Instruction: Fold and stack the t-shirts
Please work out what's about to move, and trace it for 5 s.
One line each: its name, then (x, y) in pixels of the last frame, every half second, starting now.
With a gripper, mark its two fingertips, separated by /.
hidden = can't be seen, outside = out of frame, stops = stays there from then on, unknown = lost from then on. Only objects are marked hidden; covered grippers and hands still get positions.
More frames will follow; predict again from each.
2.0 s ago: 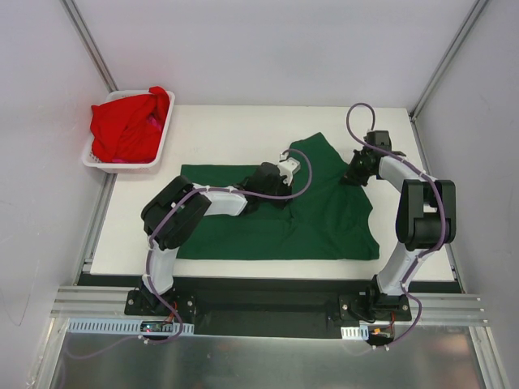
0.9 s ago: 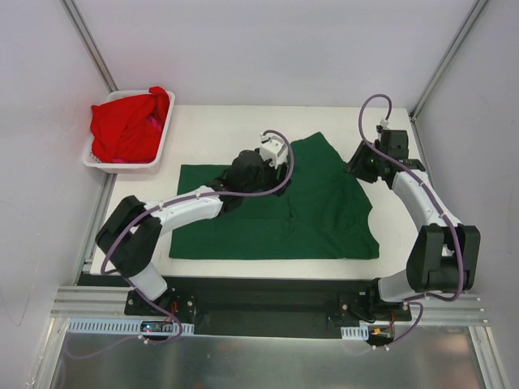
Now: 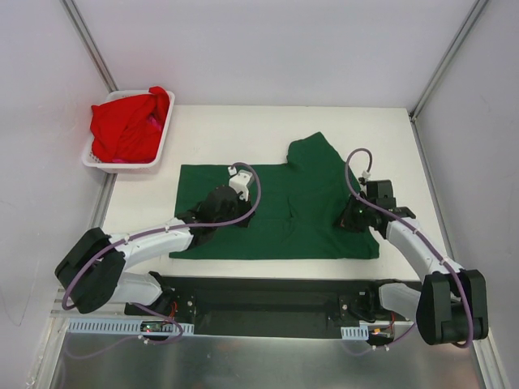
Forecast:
green t-shirt: (280, 209) (280, 209) (279, 209) (278, 208) (278, 208) (278, 208) (278, 208) (278, 208) (278, 208) (280, 210) (285, 218)
robot's left gripper: (254, 211)/(255, 211) (253, 211)/(254, 211) (252, 210)/(252, 211) (250, 211)/(250, 211) (247, 209)/(247, 209) (230, 196)/(239, 199) (244, 199)/(244, 200) (250, 202)/(250, 202) (254, 205)/(254, 205) (257, 208)/(257, 208) (261, 218)/(262, 219)
robot's right gripper: (333, 224)/(333, 224) (314, 222)/(314, 222) (310, 230)/(310, 230) (310, 227)/(310, 227) (321, 206)/(322, 207) (327, 197)/(328, 197) (308, 186)/(308, 186) (307, 195)/(307, 195) (310, 201)/(310, 201) (312, 204)/(312, 204) (318, 212)/(318, 212)

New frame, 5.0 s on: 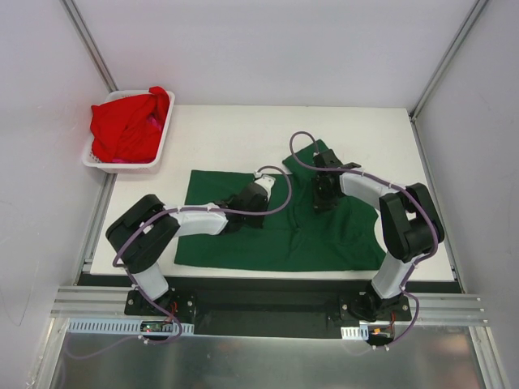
robot's left gripper: (262, 218)/(263, 218) (256, 220)/(256, 220) (250, 204)/(259, 208) (210, 171)/(228, 174) (187, 165)/(207, 167) (179, 171)/(195, 171) (174, 167)/(188, 167) (175, 173)/(188, 173) (176, 177)/(187, 177) (180, 177)/(188, 177) (183, 176)/(189, 177)
robot's right gripper: (318, 212)/(318, 212) (320, 213)/(320, 213) (321, 196)/(327, 196) (324, 175)/(336, 177) (323, 150)/(337, 155) (319, 146)/(332, 149) (319, 145)/(332, 149) (322, 144)/(335, 149) stops

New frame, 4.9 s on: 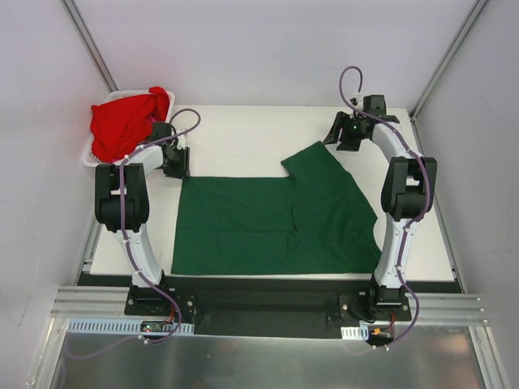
robot's left gripper: (183, 176)/(189, 176) (185, 177)/(186, 177) (187, 177)/(187, 177) (189, 177)/(190, 177) (190, 177)/(191, 177) (190, 177)/(191, 177) (190, 176)/(191, 176) (190, 176)/(191, 176) (190, 176)/(191, 176) (194, 173)/(194, 173) (203, 175)/(203, 175)
robot's right gripper: (325, 143)/(337, 148) (325, 142)/(338, 148) (322, 143)/(334, 148) (320, 143)/(332, 147) (316, 146)/(327, 151) (317, 144)/(329, 150) (325, 140)/(336, 147) (322, 139)/(333, 147) (319, 144)/(329, 152) (318, 164)/(318, 164) (314, 169)/(314, 169)

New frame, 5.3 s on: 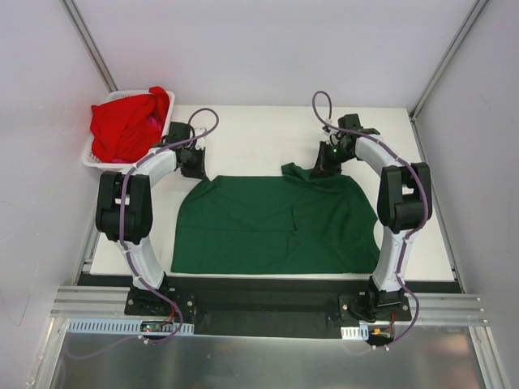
green t-shirt: (281, 224) (279, 226) (279, 226) (279, 226) (279, 226) (279, 226) (279, 226) (278, 225) (278, 228) (278, 232) (277, 236)
robot's left gripper: (206, 177)/(206, 177) (206, 177)/(206, 177) (206, 177)/(206, 177) (206, 177)/(206, 177) (205, 177)/(206, 177) (205, 177)/(206, 177) (205, 176)/(206, 176) (200, 173)/(201, 173) (191, 183)/(192, 183) (177, 192)/(178, 192) (169, 194)/(169, 194)
robot's right gripper: (311, 178)/(311, 178) (311, 191)/(322, 193) (308, 180)/(318, 181) (301, 181)/(311, 182) (297, 186)/(307, 187) (302, 189)/(303, 189) (307, 189)/(307, 189) (324, 178)/(324, 178) (350, 189)/(350, 189) (373, 195)/(373, 195) (384, 202)/(384, 202)

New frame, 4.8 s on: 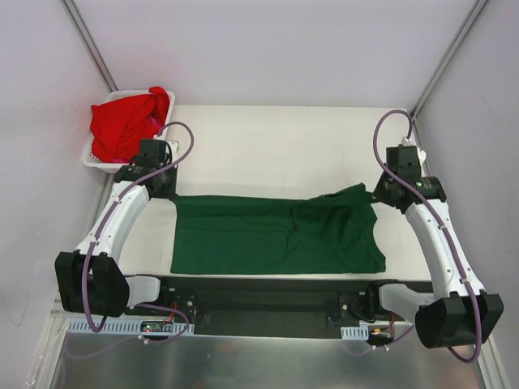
green t-shirt: (278, 234) (276, 238) (276, 240) (277, 243) (278, 244) stops
robot's left gripper: (170, 194)/(171, 194) (169, 194)/(169, 194) (171, 203)/(172, 203) (170, 212)/(170, 212) (173, 218)/(174, 218) (183, 225)/(183, 225) (180, 231)/(181, 231) (165, 230)/(181, 230) (198, 216)/(199, 216) (226, 217)/(226, 217) (234, 225)/(235, 225)
robot's right gripper: (382, 196)/(382, 196) (381, 216)/(381, 216) (381, 234)/(381, 234) (384, 240)/(384, 240) (383, 246)/(383, 246) (383, 250)/(383, 250) (383, 252)/(383, 253) (378, 249)/(390, 255) (363, 239)/(363, 239) (330, 227)/(330, 227) (320, 226)/(320, 226)

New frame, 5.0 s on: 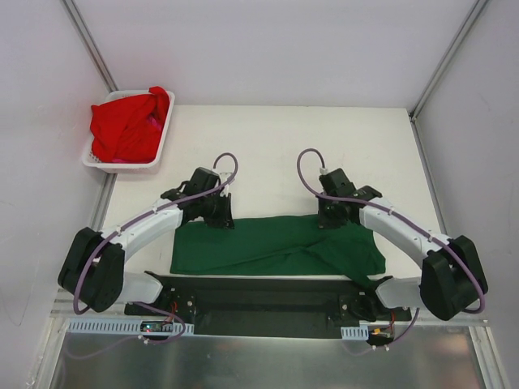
green t-shirt: (282, 246) (282, 245) (283, 245) (280, 232) (279, 217) (278, 212) stops
robot's left gripper: (234, 226)/(235, 226) (230, 242)/(231, 242) (233, 249)/(233, 249) (237, 240)/(237, 240) (217, 209)/(218, 209) (215, 199)/(215, 199) (214, 179)/(215, 179) (213, 191)/(214, 191) stops
robot's right gripper: (320, 227)/(320, 227) (316, 238)/(316, 238) (313, 242)/(313, 242) (309, 225)/(309, 225) (317, 210)/(317, 210) (322, 201)/(322, 201) (309, 207)/(317, 206) (311, 215)/(319, 214) (323, 212)/(330, 211) (324, 210)/(331, 210) (320, 212)/(327, 212)

